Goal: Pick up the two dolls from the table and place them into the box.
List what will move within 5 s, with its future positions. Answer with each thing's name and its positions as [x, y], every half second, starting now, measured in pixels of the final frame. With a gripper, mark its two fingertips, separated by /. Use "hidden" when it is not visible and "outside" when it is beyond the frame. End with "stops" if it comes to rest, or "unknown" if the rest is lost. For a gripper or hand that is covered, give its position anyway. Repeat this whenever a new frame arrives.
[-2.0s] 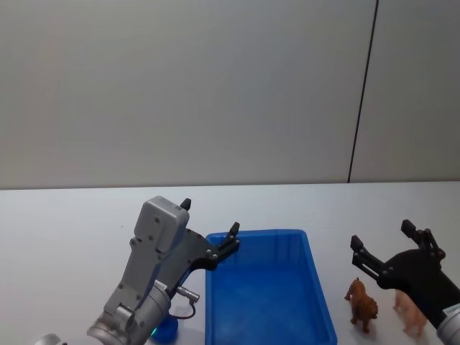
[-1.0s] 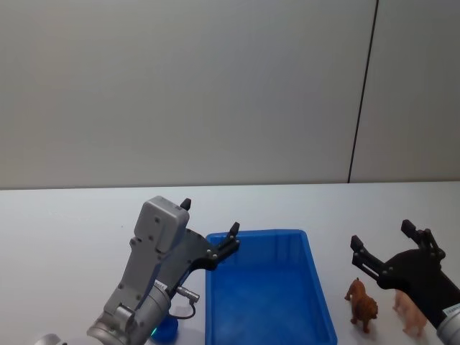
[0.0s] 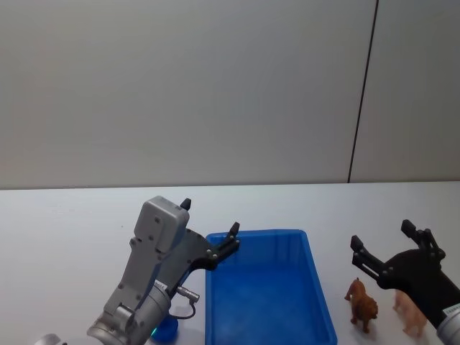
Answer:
pink toy pig: [410, 306] [410, 306] [410, 306] [410, 306] [410, 306] [409, 304] [408, 296] [400, 286] [360, 269] [321, 252] [287, 281]
robot's right gripper: [354, 241]/[401, 225] [359, 243]/[407, 228] [377, 250]/[426, 237] [390, 268]/[439, 258] [400, 289]/[448, 280] [395, 304]/[437, 296] [400, 309]/[420, 305] [397, 286]/[415, 283] [368, 261]/[384, 256] [318, 263]/[332, 254] [268, 283]/[295, 261]

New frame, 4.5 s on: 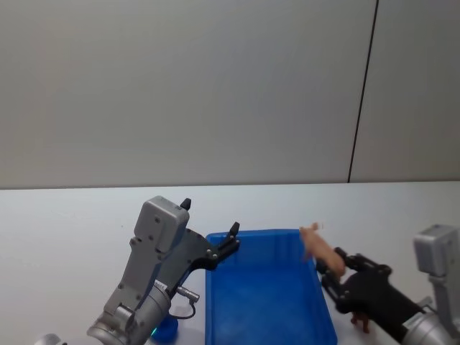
pink toy pig: [321, 252] [287, 281] [254, 311] stops
brown toy lion: [362, 304] [362, 304] [362, 304] [362, 304] [362, 304] [362, 304] [361, 303] [359, 301] [346, 272] [313, 236] [282, 336]
robot's right gripper: [318, 263]/[332, 254] [268, 283]/[295, 261] [276, 287]/[313, 260] [320, 280]/[362, 257] [357, 283]/[403, 263] [359, 299]/[404, 280] [356, 306]/[385, 293] [358, 303]/[372, 296] [348, 270]/[359, 264] [320, 236]/[332, 229] [294, 242]/[322, 223]

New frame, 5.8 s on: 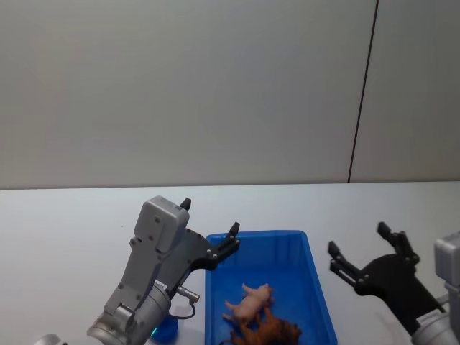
blue rounded toy: [163, 325] [163, 325] [163, 325] [163, 325] [163, 325] [163, 325] [163, 325] [164, 324] [165, 314] [173, 285] [198, 255]
robot's left gripper: [187, 202]/[233, 225] [186, 203]/[232, 225] [174, 213]/[220, 234] [150, 234]/[195, 253] [134, 263]/[179, 279] [127, 287]/[171, 303] [134, 299]/[172, 313] [151, 307]/[168, 314] [157, 304]/[167, 308] [164, 270]/[171, 274] [193, 239]/[197, 241]
robot's right gripper: [332, 245]/[379, 227] [361, 247]/[410, 232] [369, 248]/[420, 234] [372, 248]/[423, 235] stops

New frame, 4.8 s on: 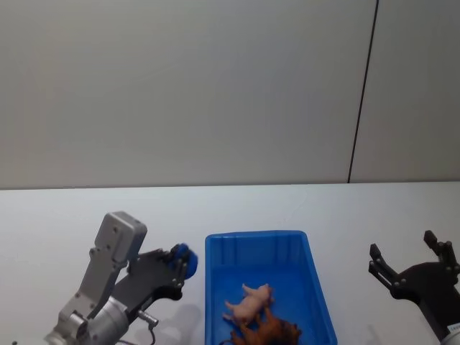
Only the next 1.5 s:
blue rounded toy: [183, 262] [219, 246] [229, 263] [231, 282]
robot's left gripper: [178, 249]/[183, 252] [214, 230]/[222, 236] [227, 217]/[253, 237] [227, 211]/[265, 241]

